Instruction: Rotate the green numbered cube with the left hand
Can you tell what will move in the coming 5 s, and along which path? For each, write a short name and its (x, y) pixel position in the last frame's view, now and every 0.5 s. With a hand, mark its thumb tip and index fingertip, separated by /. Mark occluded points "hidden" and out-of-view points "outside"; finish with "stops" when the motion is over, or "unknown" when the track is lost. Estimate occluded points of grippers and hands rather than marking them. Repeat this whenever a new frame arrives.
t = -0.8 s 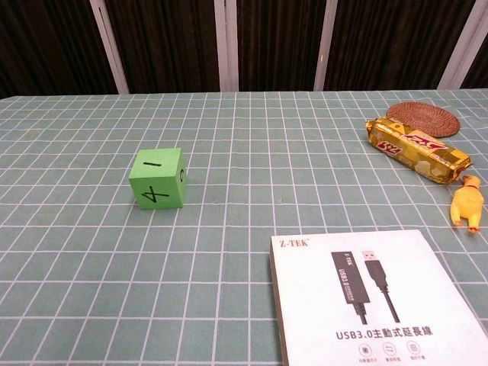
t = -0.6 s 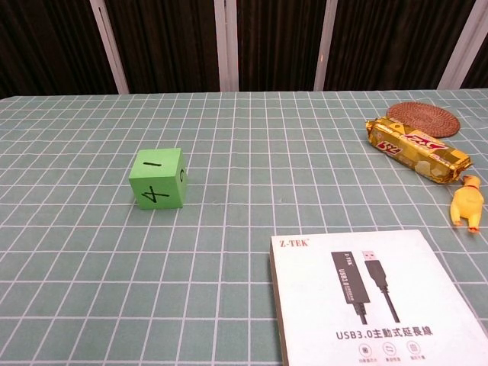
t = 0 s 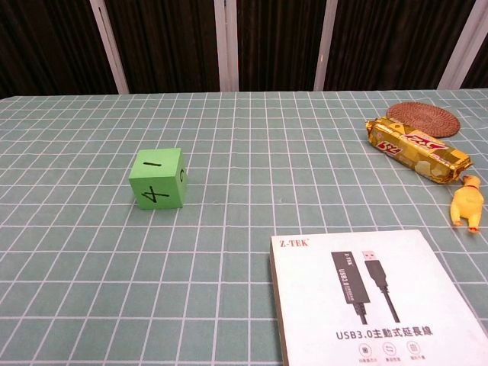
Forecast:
green numbered cube: (159, 178) (159, 178) (159, 178) (159, 178) (162, 179) (167, 180) (180, 179) (190, 176) (200, 171) (203, 165) (201, 160)
five-fingered robot hand: outside outside (0, 165)/(31, 142) (47, 191)/(96, 169) (77, 199)/(120, 176) (102, 204)/(142, 182) (125, 206)/(164, 183) (148, 204)/(185, 181) (172, 199)/(204, 177) (186, 190)/(214, 167) (192, 178)/(216, 156)

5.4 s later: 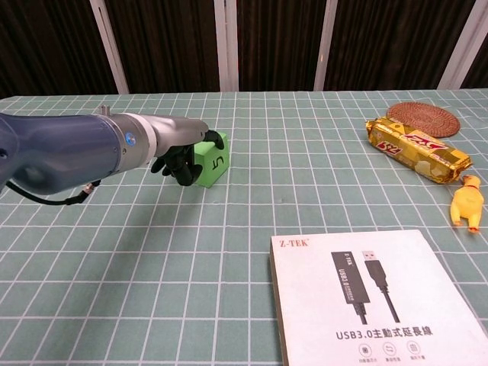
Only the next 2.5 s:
green numbered cube: (202, 157) (195, 154) stops
five-fingered robot hand: (200, 169)/(222, 148) (197, 164)/(217, 144) (197, 157)/(216, 136) (200, 147)/(216, 126) (171, 119)/(186, 82) (118, 90)/(133, 30)

